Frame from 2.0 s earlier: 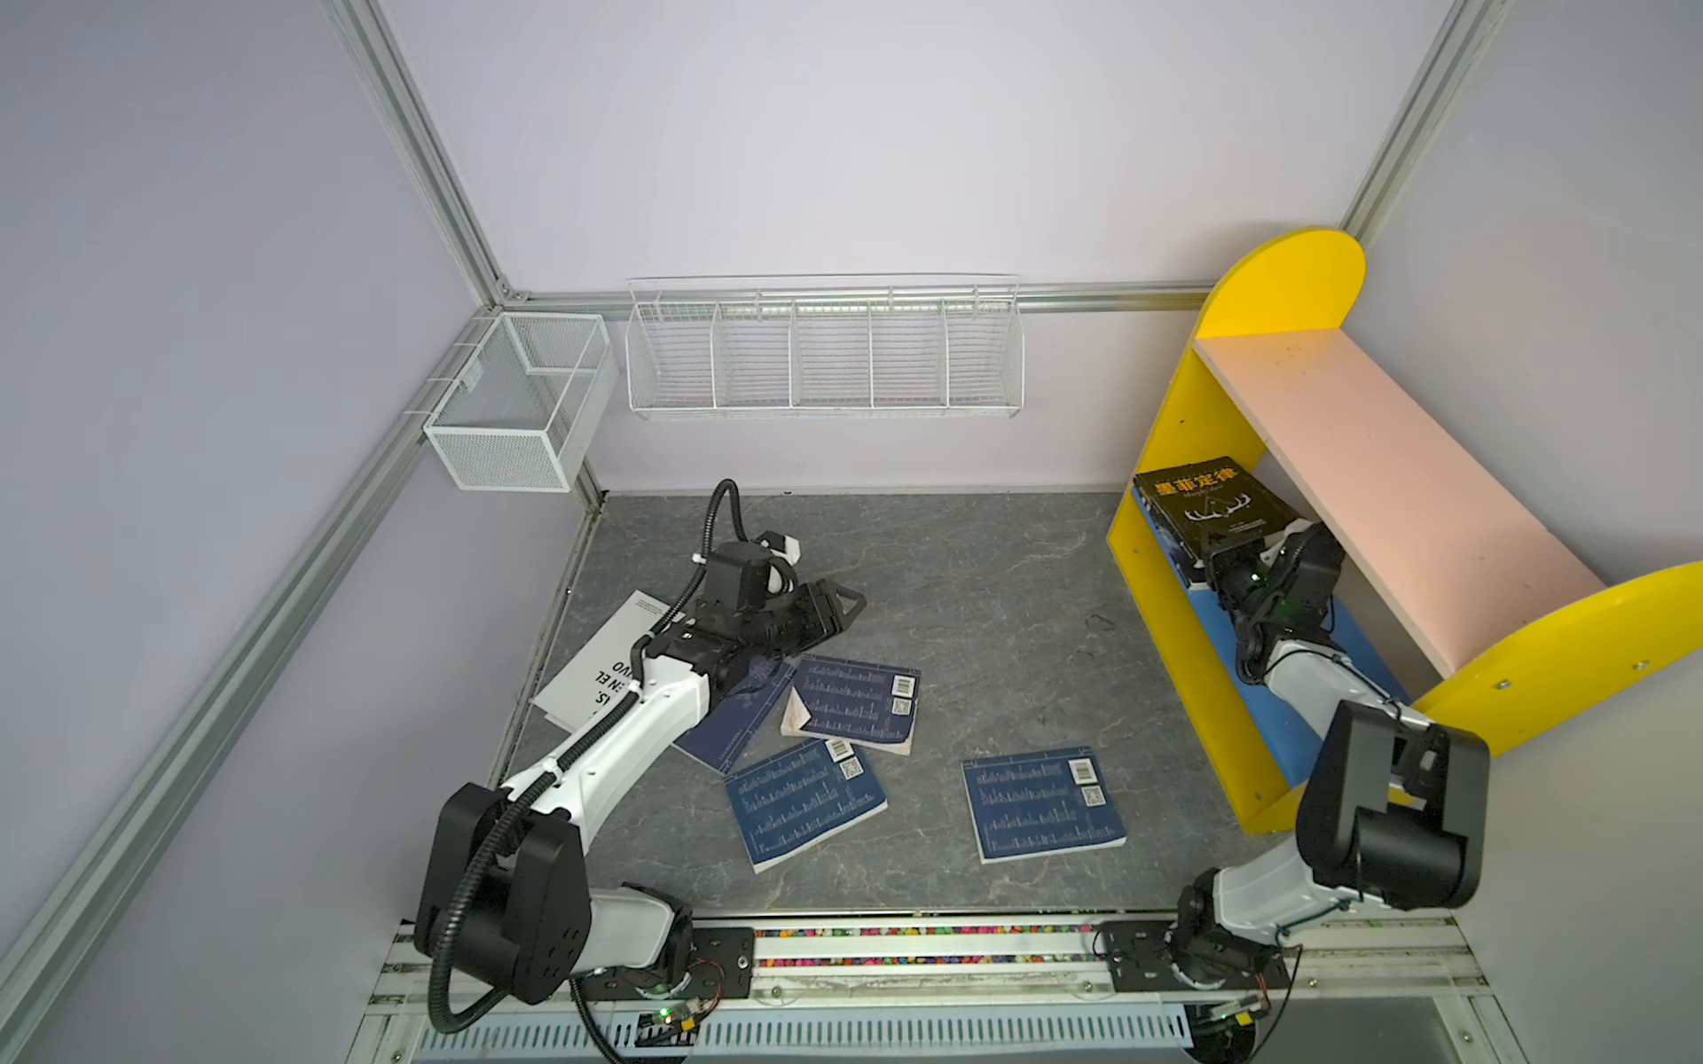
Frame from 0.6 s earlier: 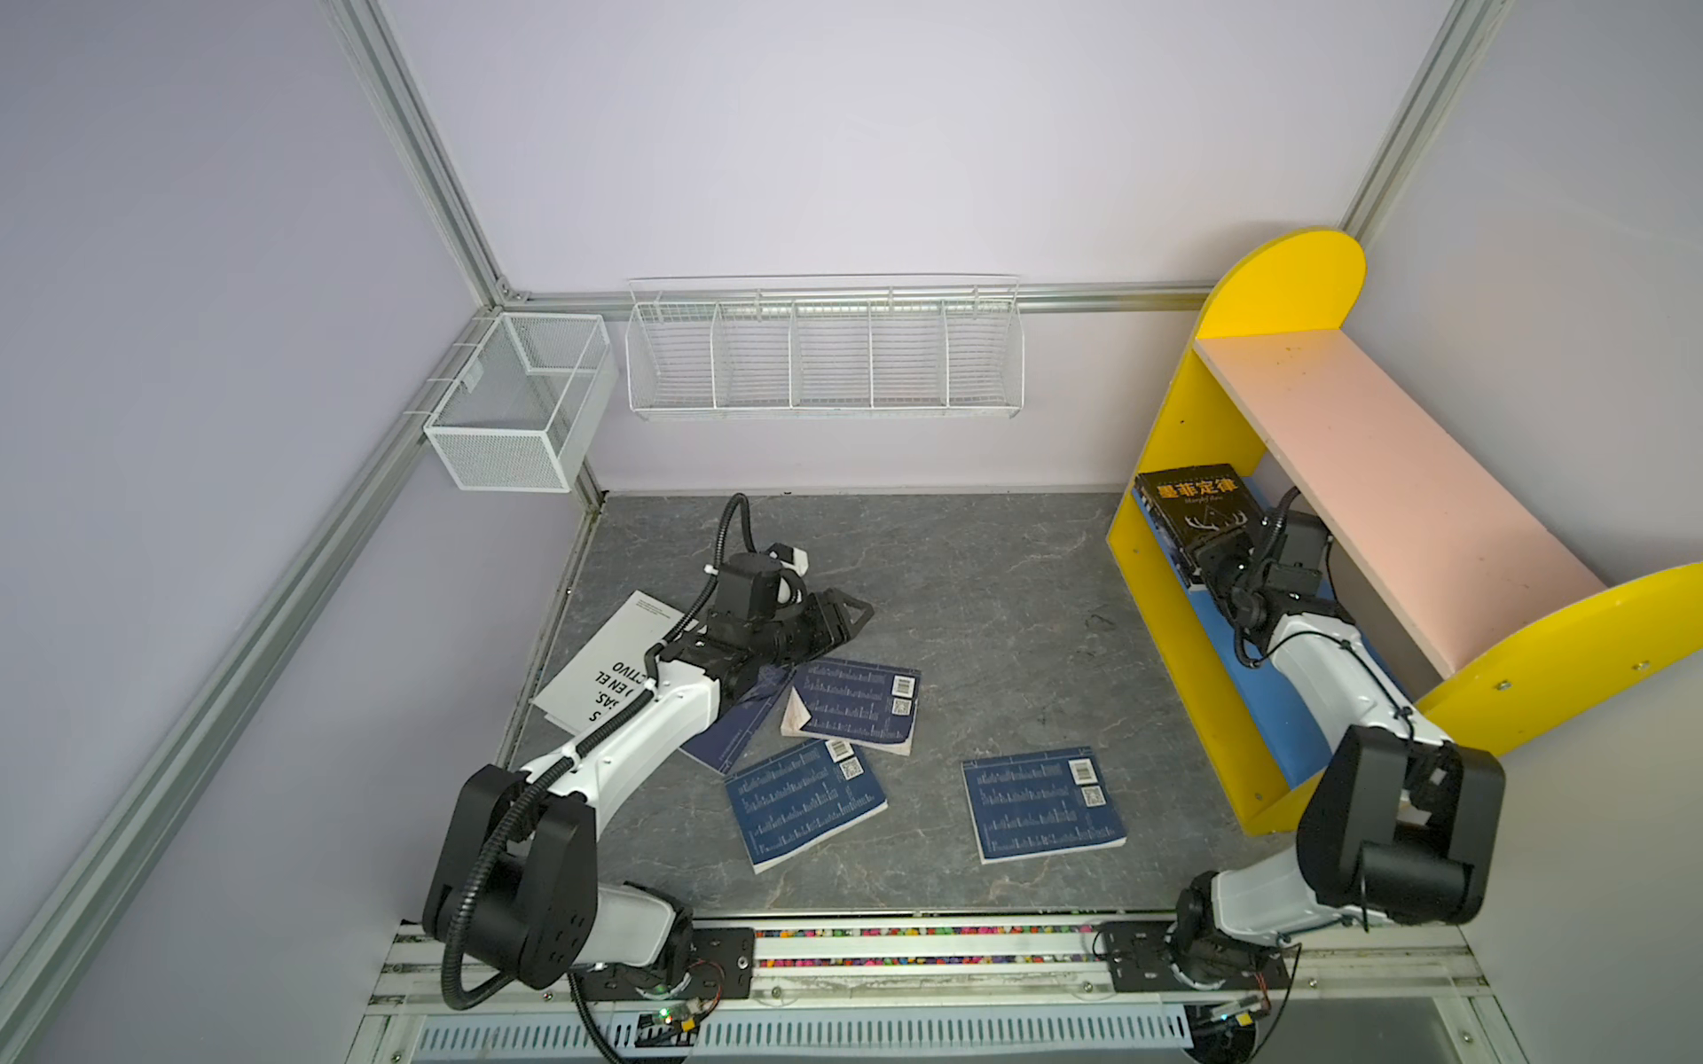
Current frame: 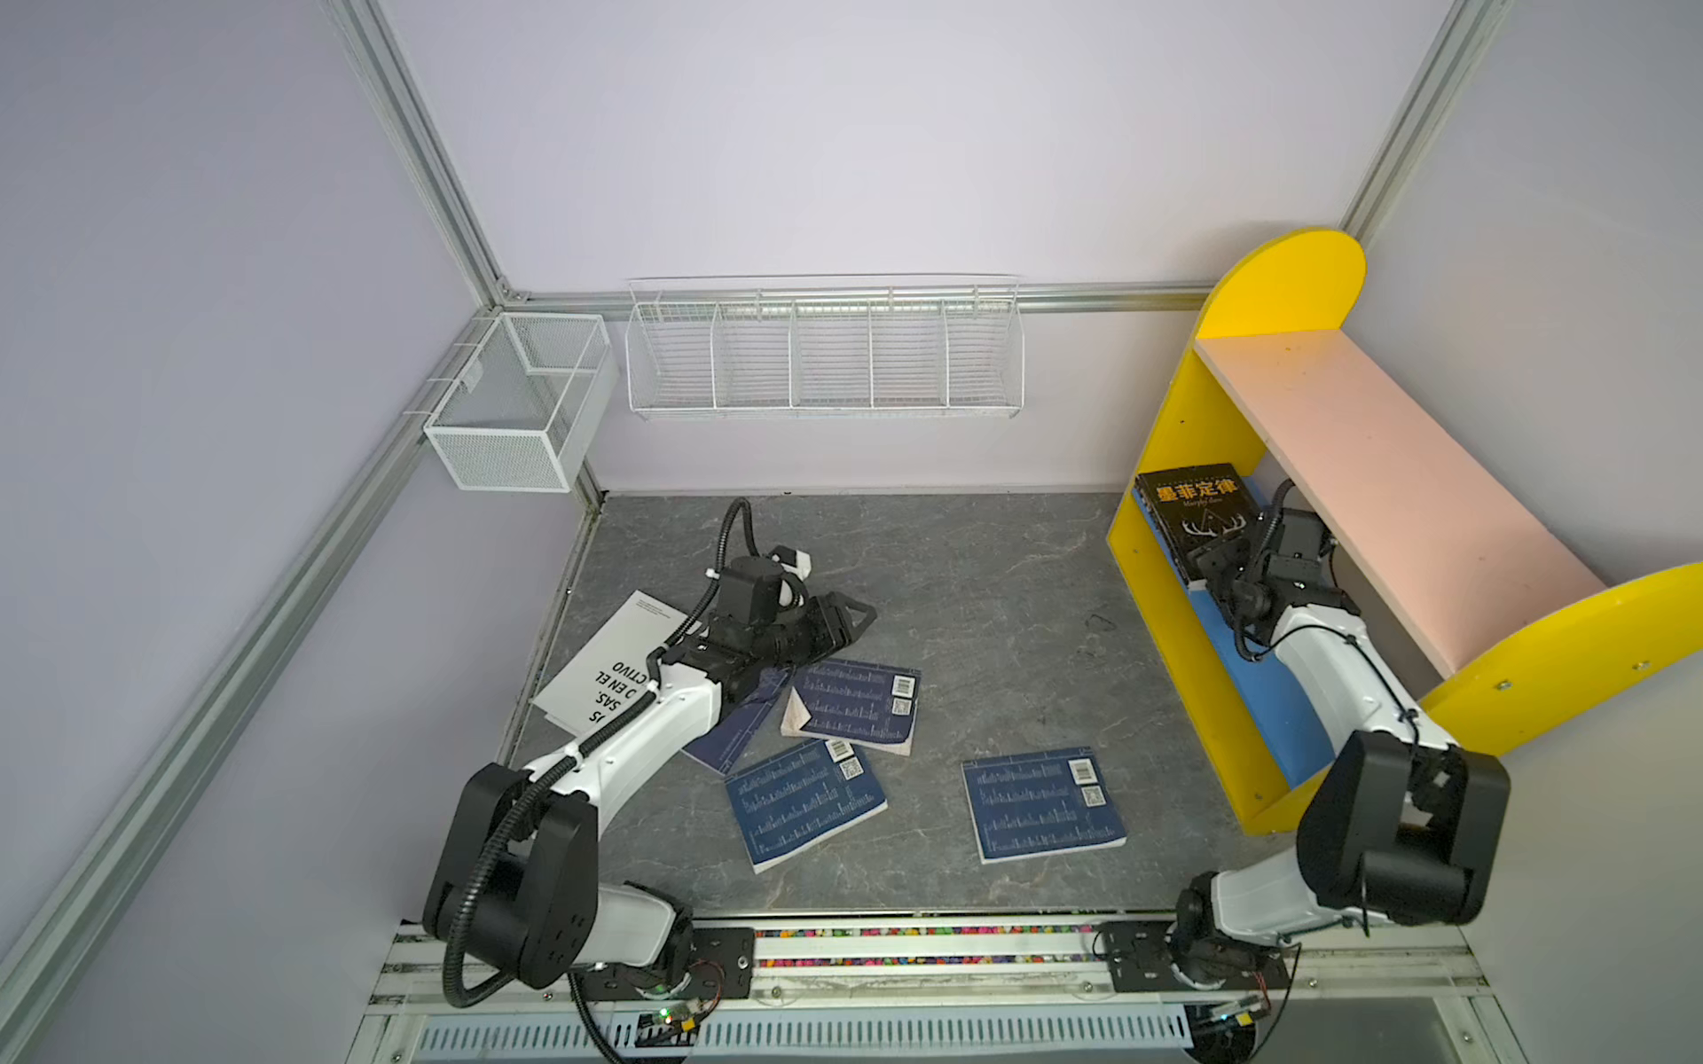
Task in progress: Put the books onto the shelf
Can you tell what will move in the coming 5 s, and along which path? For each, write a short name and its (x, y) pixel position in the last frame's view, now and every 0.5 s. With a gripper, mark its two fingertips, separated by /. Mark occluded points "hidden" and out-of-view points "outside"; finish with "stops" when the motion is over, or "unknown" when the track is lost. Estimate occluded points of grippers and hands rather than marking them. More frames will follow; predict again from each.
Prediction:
dark navy book with yellow label: (851, 702) (851, 702) (851, 702) (852, 702) (853, 701) (853, 700) (856, 698) (864, 693) (873, 688) (891, 667) (937, 619)
robot's left gripper: (846, 631)/(874, 614) (821, 641)/(855, 622) (761, 711)/(807, 686) (767, 734)/(809, 712) (773, 728)/(805, 710) (777, 723)/(810, 704) (791, 721)/(799, 716) (802, 712)/(805, 710) (810, 711)/(813, 709) (803, 708)/(823, 694) (844, 631)/(863, 597)
robot's right gripper: (1203, 550)/(1228, 591) (1178, 552)/(1207, 592) (1064, 601)/(1103, 626) (957, 689)/(994, 705) (924, 711)/(958, 726) (904, 710)/(934, 722) (899, 709)/(923, 719) (899, 709)/(923, 719) (920, 711)/(924, 713) (938, 673)/(942, 674) (970, 631)/(974, 629)

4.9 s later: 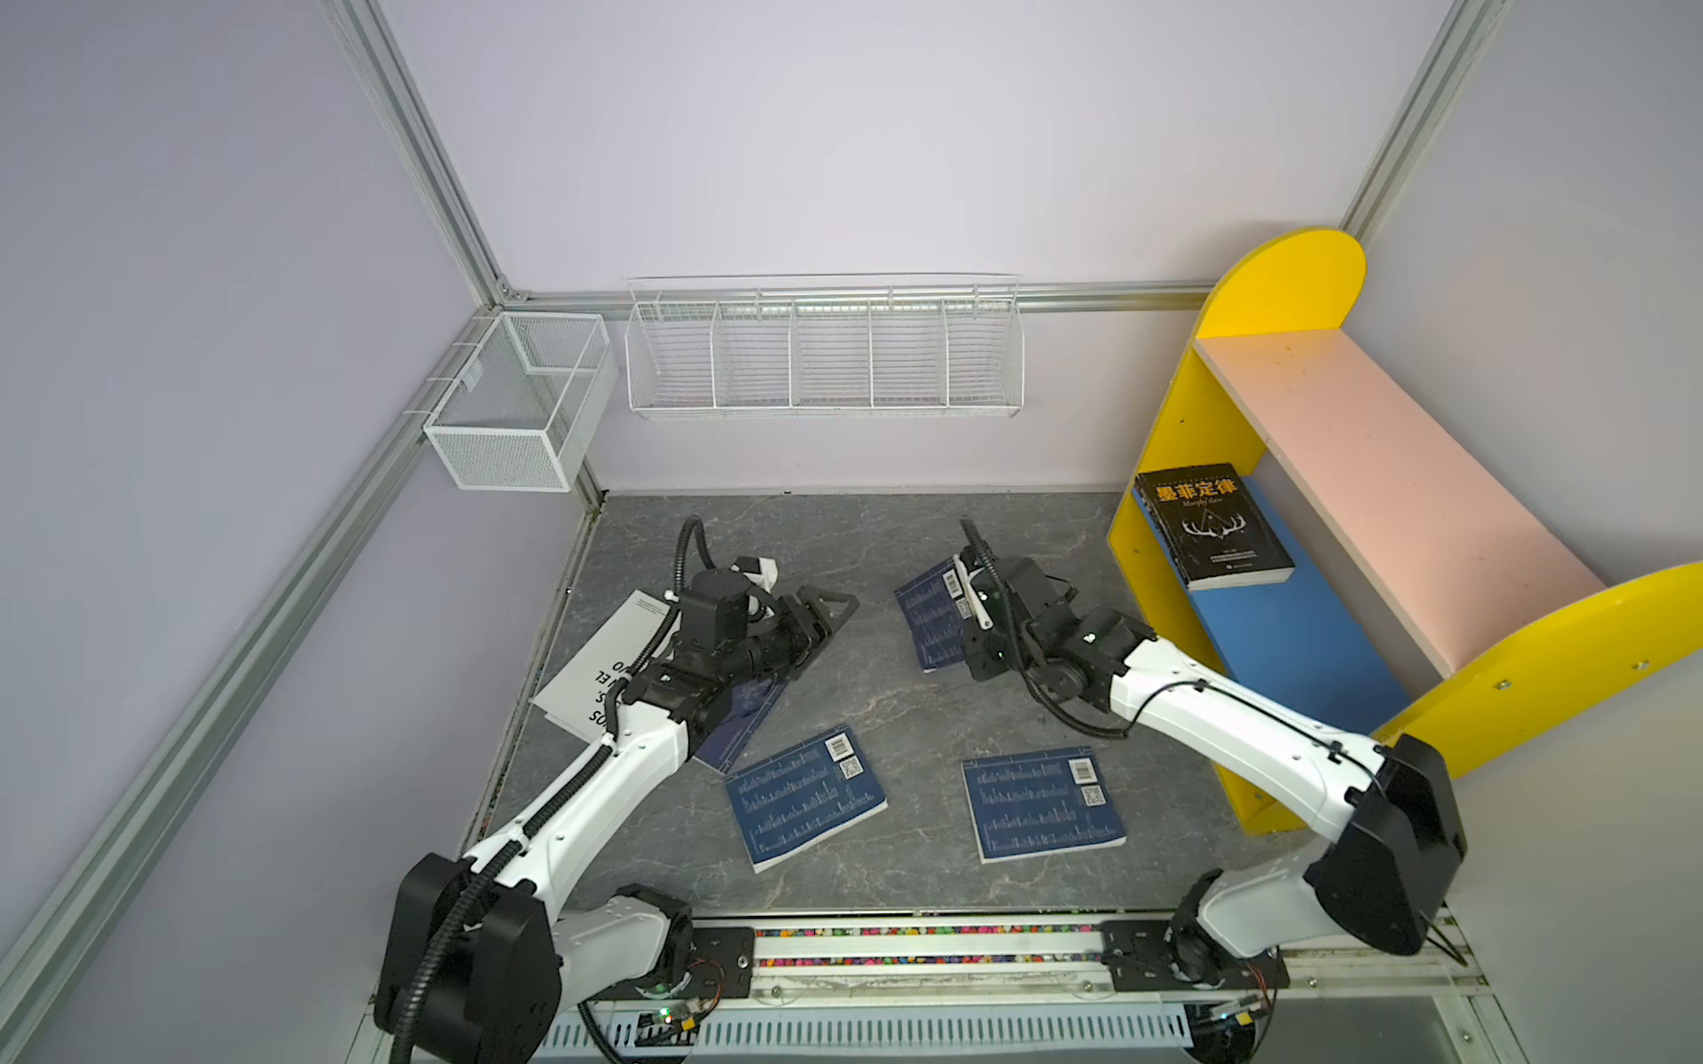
dark navy book with yellow label: (942, 612) (918, 646) (918, 641) (907, 643) (913, 639) (894, 589) (885, 572) (883, 568) (881, 564) (891, 564) (933, 566)
robot's left gripper: (831, 634)/(855, 604) (871, 649)/(879, 607) (879, 649)/(878, 612) (879, 655)/(879, 651) (878, 652)/(878, 648) (866, 597)/(867, 594) (855, 587)/(856, 584) (850, 592)/(851, 589) (855, 591)/(855, 587) (865, 592)/(866, 589) (878, 601)/(880, 595)
robot's right gripper: (974, 629)/(978, 627) (954, 641)/(958, 637) (939, 653)/(943, 649) (926, 670)/(952, 633) (965, 627)/(1025, 625) (938, 619)/(963, 650) (895, 608)/(903, 644) (918, 596)/(920, 608) (943, 587)/(947, 599) (953, 576)/(957, 587) (969, 567)/(970, 570)

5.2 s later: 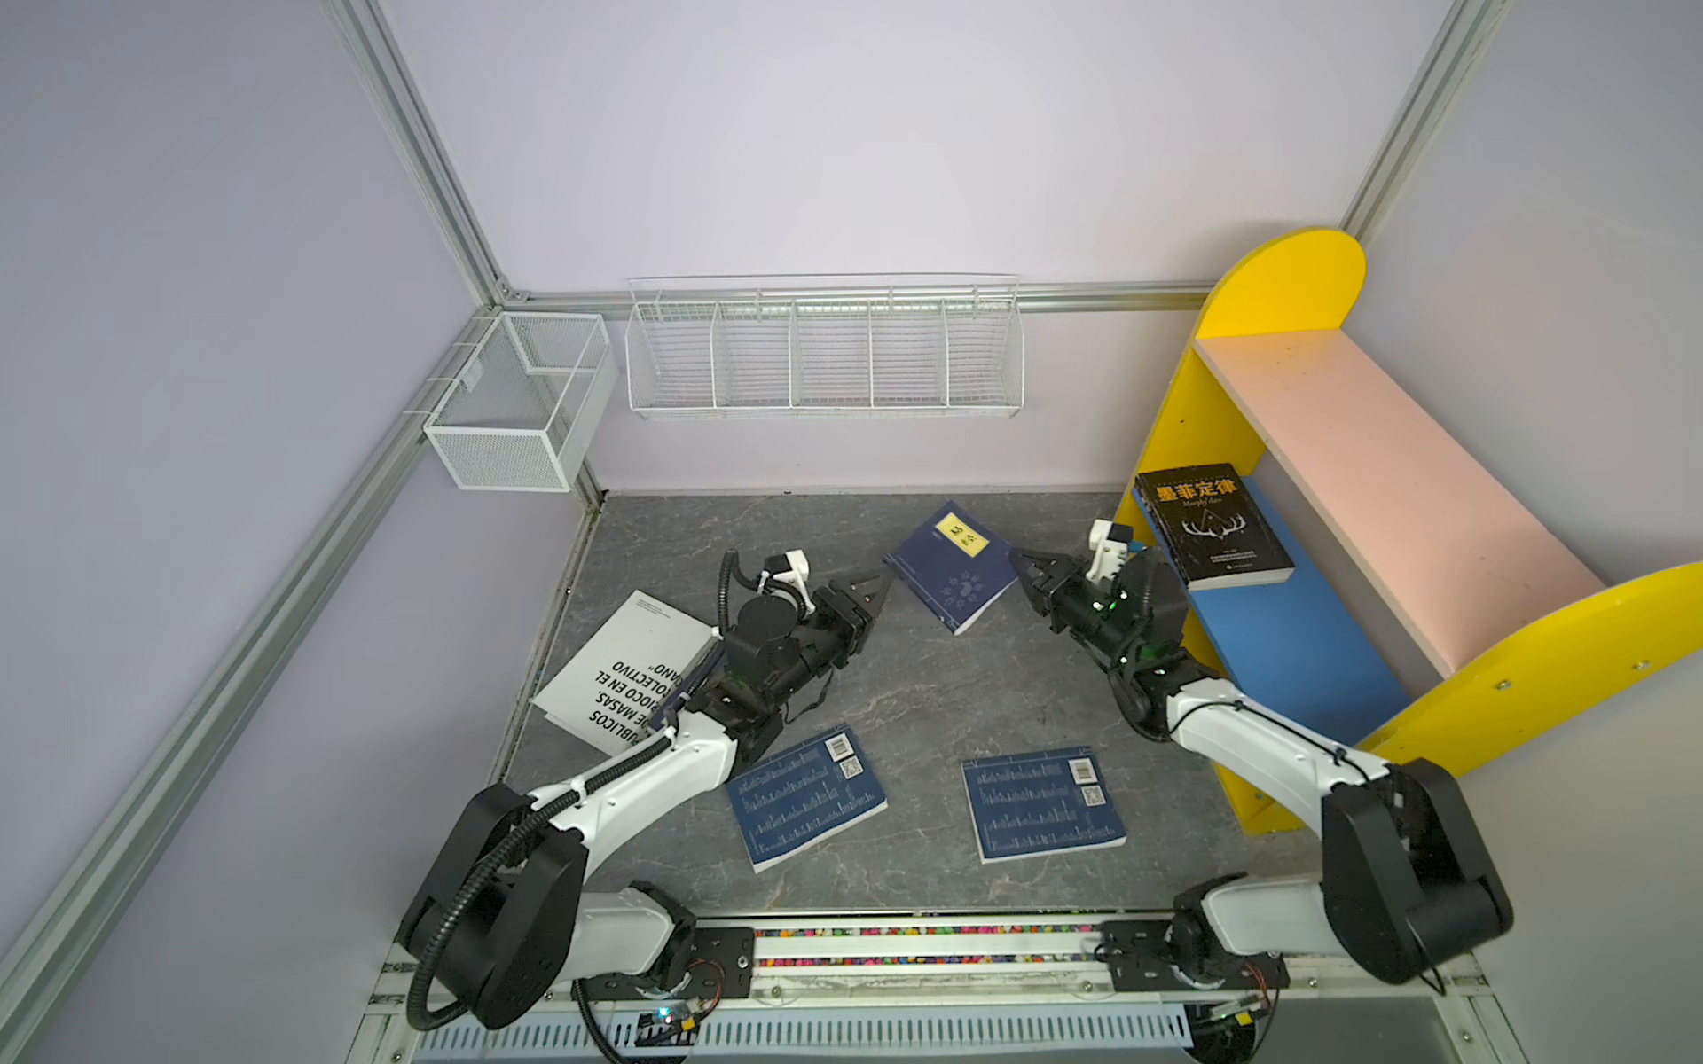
dark navy book with yellow label: (953, 567) (1084, 523) (1153, 512) (1174, 507) (1194, 516) stops
robot's left gripper: (882, 596)/(890, 574) (856, 605)/(865, 579) (856, 610)/(866, 584) (863, 624)/(872, 597) (874, 632)/(881, 605) (871, 628)/(879, 602) (857, 633)/(871, 607) (856, 635)/(870, 609) (855, 634)/(869, 608) (859, 636)/(872, 610) (874, 644)/(891, 620)
robot's right gripper: (1010, 552)/(1011, 555) (1144, 523)/(1144, 527) (1211, 514)/(1209, 517) (1224, 520)/(1223, 524) (1247, 537)/(1248, 543) (1255, 545)/(1256, 552) (1262, 524)/(1263, 531) (1260, 528)/(1261, 535) (1262, 525)/(1267, 544) (1259, 501)/(1271, 546) (1254, 502)/(1276, 558)

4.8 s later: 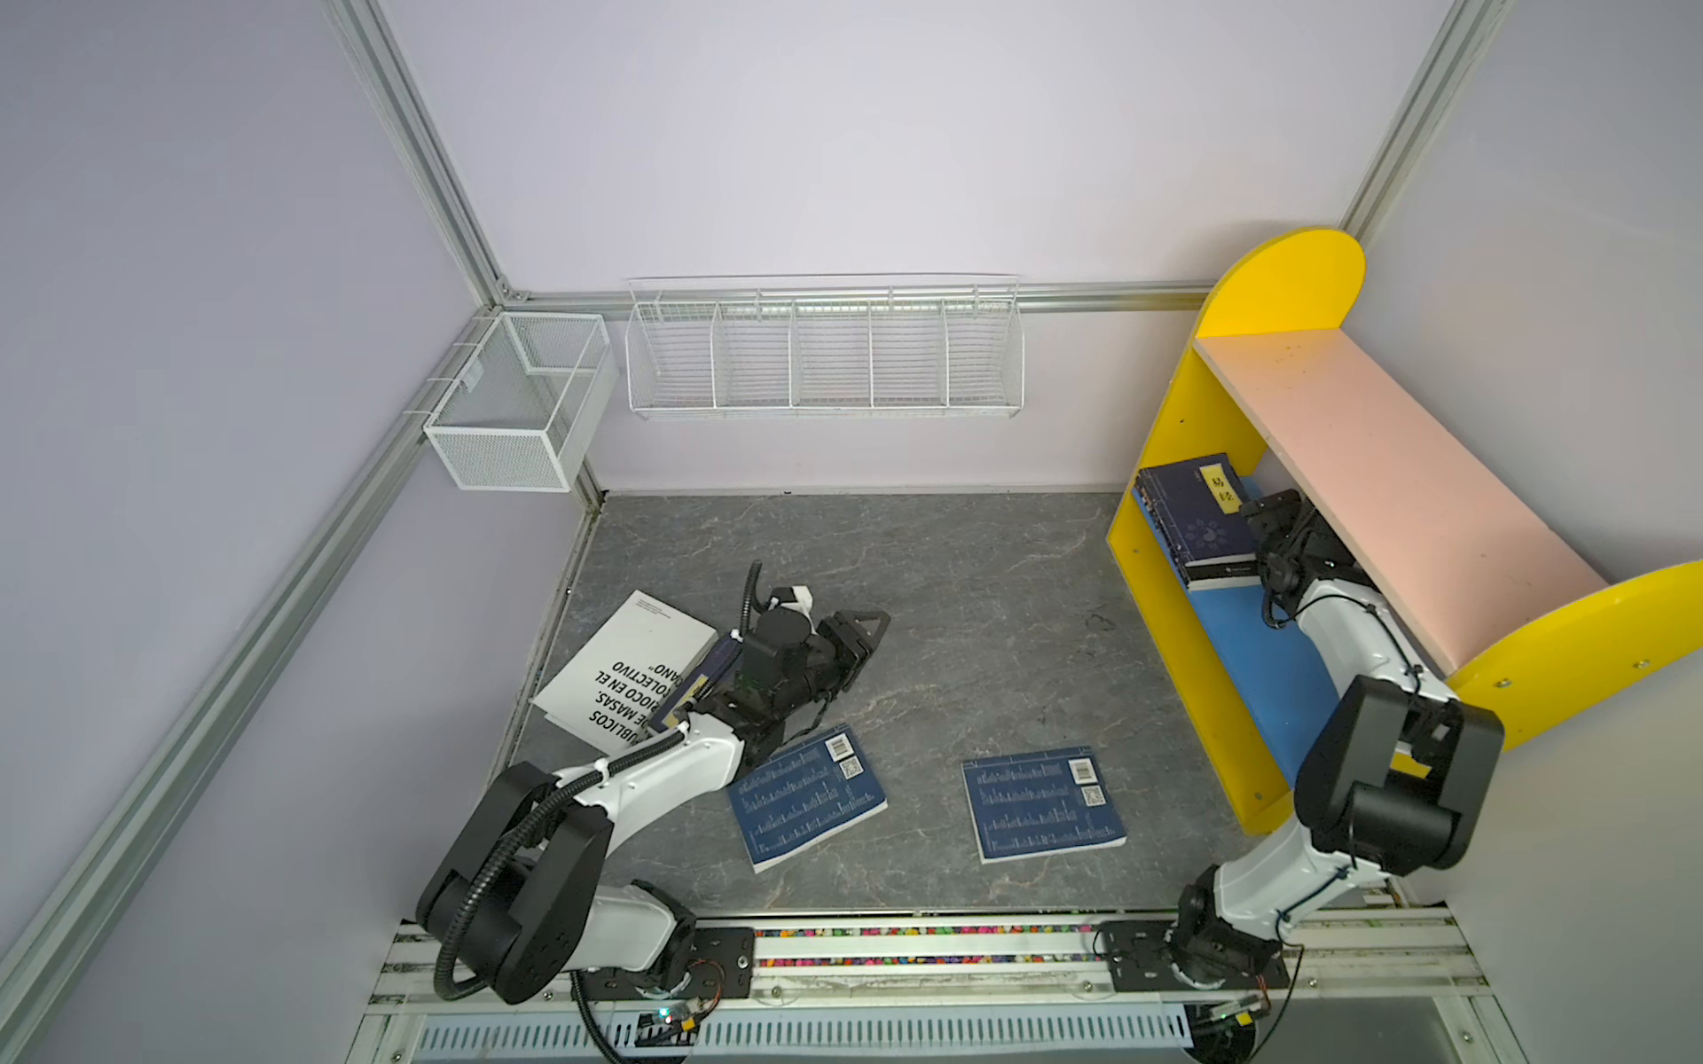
dark navy book with yellow label: (1203, 508) (1203, 508) (1196, 514) (1182, 524) stops
yellow bookshelf with pink and blue boards: (1378, 545) (1378, 545) (1373, 552) (1362, 566) stops
robot's left gripper: (871, 642)/(887, 618) (861, 636)/(879, 612) (833, 650)/(858, 623) (806, 669)/(844, 640) (812, 674)/(850, 647) (824, 679)/(862, 652) (837, 677)/(874, 651) stops
robot's right gripper: (1258, 505)/(1276, 557) (1250, 502)/(1276, 557) (1245, 514)/(1275, 563) (1215, 535)/(1248, 584) (1205, 532)/(1244, 578) (1209, 530)/(1257, 568) (1212, 544)/(1264, 581) (1207, 550)/(1264, 582) (1197, 555)/(1259, 581) (1221, 563)/(1284, 595) (1183, 591)/(1251, 628)

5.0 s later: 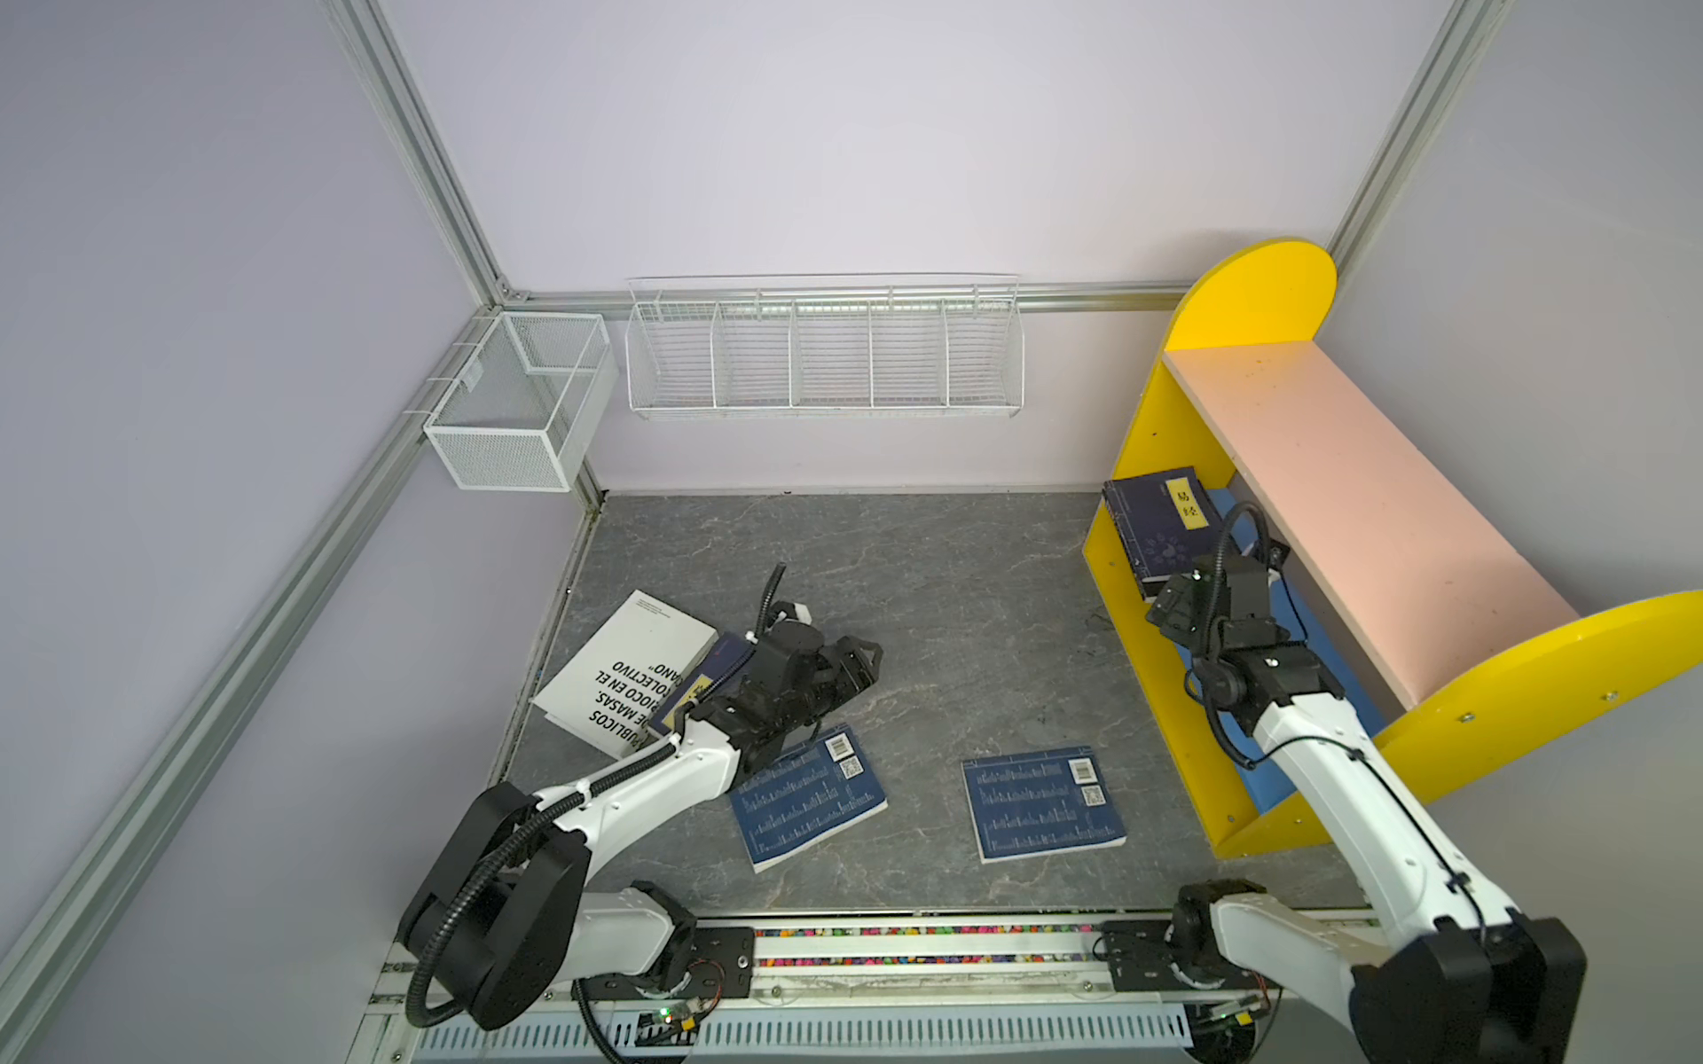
blue book with yellow label: (806, 798) (806, 798) (806, 798) (806, 798) (806, 798) (806, 798) (806, 798) (809, 795) (819, 788) (832, 792) (886, 678)
robot's left gripper: (843, 676)/(879, 651) (846, 674)/(881, 649) (837, 670)/(873, 645) (833, 674)/(869, 647) (833, 672)/(868, 646) (788, 693)/(840, 658) (723, 800)/(776, 757) (734, 831)/(783, 788) (754, 819)/(799, 777) (754, 814)/(800, 772) (805, 748)/(837, 700)
robot's right gripper: (1177, 591)/(1246, 628) (1077, 586)/(1140, 609) (1067, 561)/(1129, 579) (1070, 564)/(1134, 578) (1078, 563)/(1142, 575) (990, 576)/(1047, 574) (879, 722)/(914, 719) (862, 782)/(889, 779) (851, 785)/(866, 784) (874, 777)/(879, 776) (910, 682)/(915, 679)

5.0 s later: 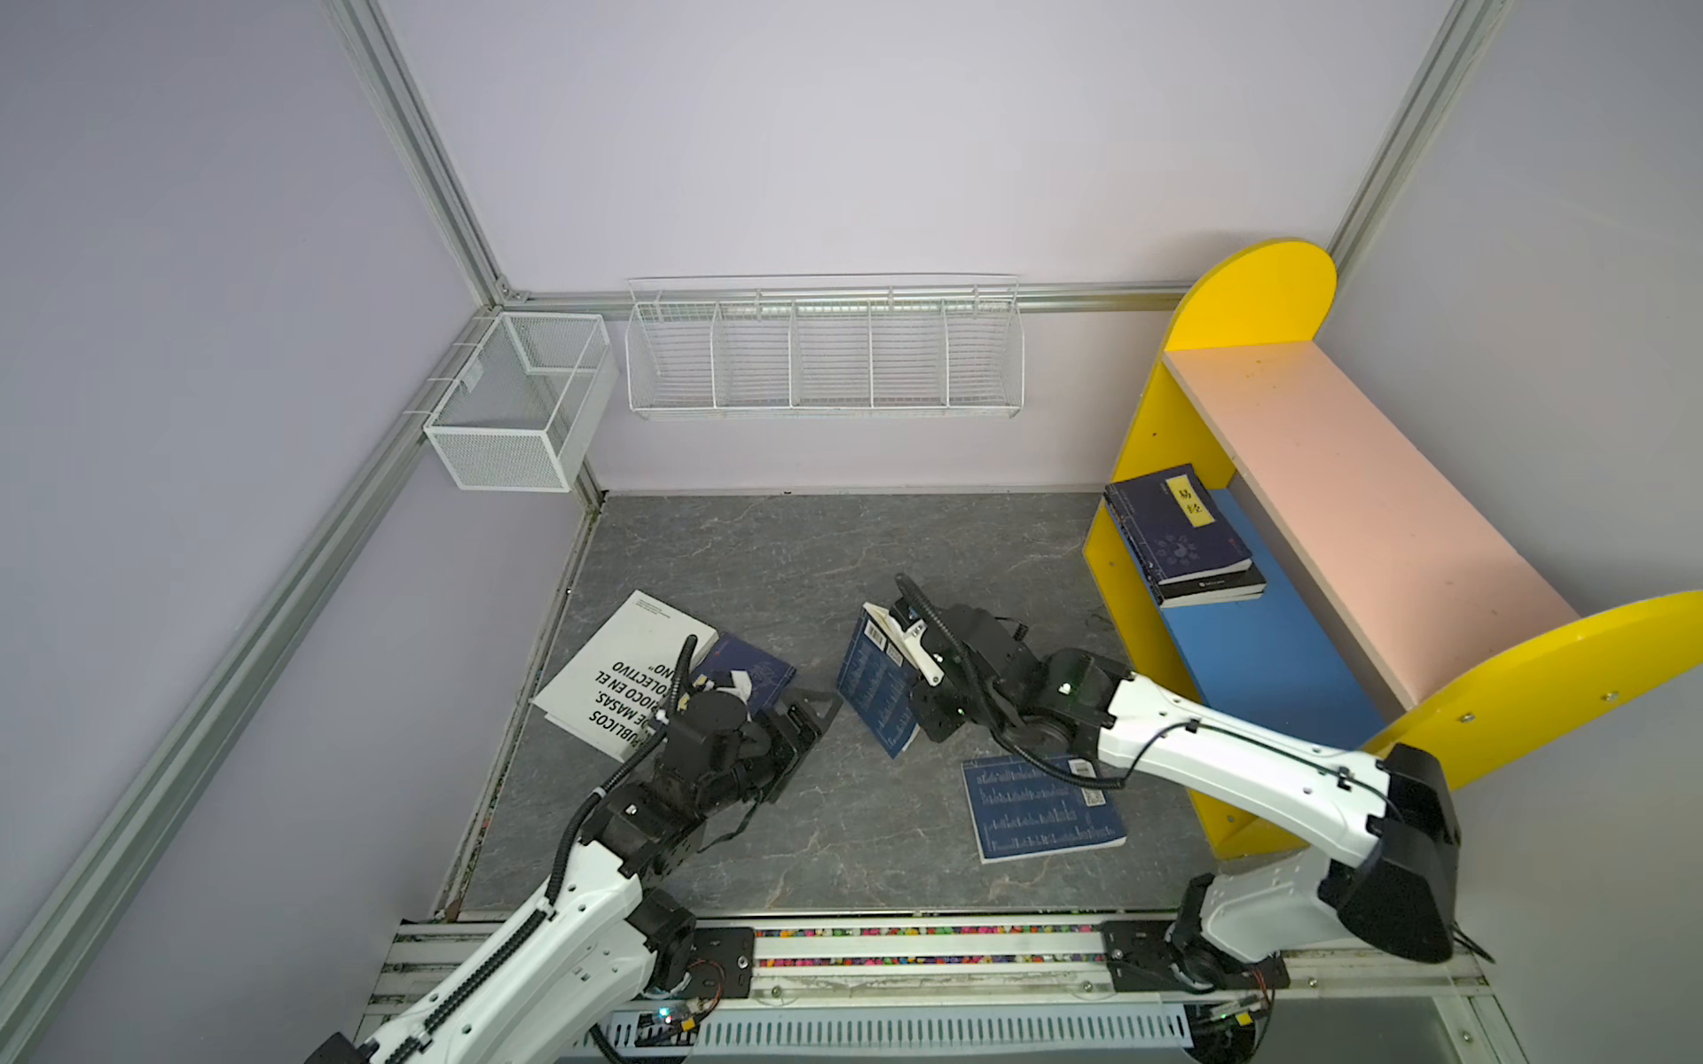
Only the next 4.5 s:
blue book with yellow label: (886, 678) (934, 662) (945, 657) (948, 643) (955, 622) (905, 561) (860, 531) (862, 519) (881, 519) (981, 522)
robot's left gripper: (805, 748)/(837, 700) (857, 680)/(857, 621) (895, 662)/(886, 613) (914, 634)/(911, 620) (917, 601)/(916, 597) (847, 538)/(848, 535) (799, 520)/(800, 517) (800, 509)/(800, 506) (804, 511)/(804, 508) (810, 538)/(828, 508)
robot's right gripper: (910, 682)/(915, 679) (960, 666)/(963, 663) (961, 673)/(964, 669) (960, 672)/(968, 661) (968, 693)/(1033, 651) (987, 635)/(1034, 641) (901, 602)/(915, 610) (885, 564)/(891, 576) (904, 549)/(905, 552) (1007, 548)/(1008, 551)

